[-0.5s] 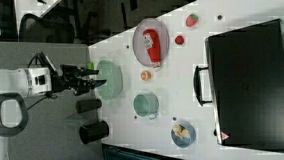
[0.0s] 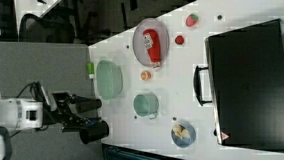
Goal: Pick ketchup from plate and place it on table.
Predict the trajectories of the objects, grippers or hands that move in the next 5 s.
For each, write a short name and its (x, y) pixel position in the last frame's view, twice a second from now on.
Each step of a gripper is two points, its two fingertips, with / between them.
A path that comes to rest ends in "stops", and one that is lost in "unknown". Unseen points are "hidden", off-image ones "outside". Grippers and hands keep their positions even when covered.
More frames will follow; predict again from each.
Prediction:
red ketchup bottle: (152, 47) (152, 47) (152, 47) (152, 47) (152, 47) (152, 47) (152, 47) (150, 47) (136, 52) (121, 57) (111, 63)
black robot gripper: (91, 100)/(101, 119) (107, 88)/(117, 103) (123, 76)/(134, 87) (131, 66)/(143, 74) (137, 57)/(151, 61) (143, 47)/(158, 49) (146, 44)/(160, 45) (145, 44)/(159, 45) (131, 50)/(145, 50) (118, 55)/(132, 56) (108, 61)/(122, 62)

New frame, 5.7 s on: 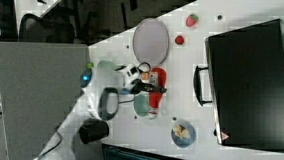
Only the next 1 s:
red ketchup bottle: (157, 90) (166, 96) (174, 101)
black robot gripper: (152, 88)/(166, 90) (152, 91)/(169, 95) (152, 94)/(171, 99)

